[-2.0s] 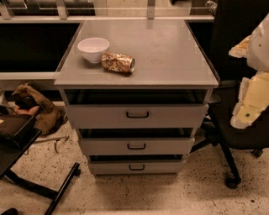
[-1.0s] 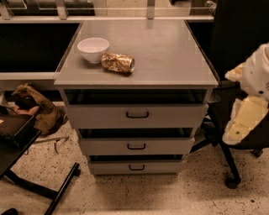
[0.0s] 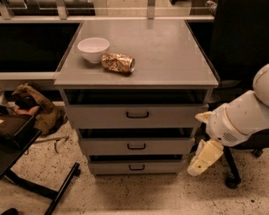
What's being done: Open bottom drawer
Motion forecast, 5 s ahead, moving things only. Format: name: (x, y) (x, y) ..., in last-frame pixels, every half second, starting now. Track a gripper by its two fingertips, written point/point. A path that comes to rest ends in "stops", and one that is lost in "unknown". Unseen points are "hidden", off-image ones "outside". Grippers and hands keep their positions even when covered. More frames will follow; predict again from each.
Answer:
robot gripper: (196, 117)/(191, 173) (193, 130)/(187, 184) (189, 160)/(182, 210) (185, 170)/(175, 213) (178, 170)/(169, 213) (161, 170)/(151, 212) (144, 170)/(133, 209) (143, 168)/(132, 206) (142, 162)/(129, 196) (145, 160)/(130, 190) (145, 157)/(129, 185)

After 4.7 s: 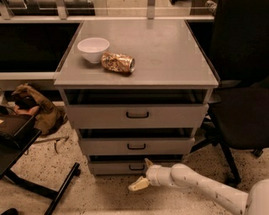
gray drawer with black handle: (136, 165) (136, 165) (136, 165) (136, 165) (136, 165) (136, 166) (136, 168) (136, 170) (136, 172) (136, 174) (137, 176)
robot gripper: (145, 159)/(130, 189) (145, 157)/(129, 183) (145, 154)/(129, 178) (146, 154)/(129, 178) (146, 154)/(130, 178) (146, 155)/(130, 179) (144, 161)/(130, 187) (143, 167)/(130, 193) (144, 169)/(131, 196) (144, 172)/(131, 199) (145, 176)/(132, 203)

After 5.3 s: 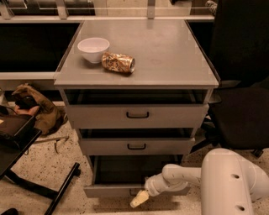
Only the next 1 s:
gray drawer with black handle: (137, 177) (137, 182) (137, 187)
robot gripper: (146, 178)/(132, 205) (148, 189)/(134, 212) (151, 199)/(137, 213)

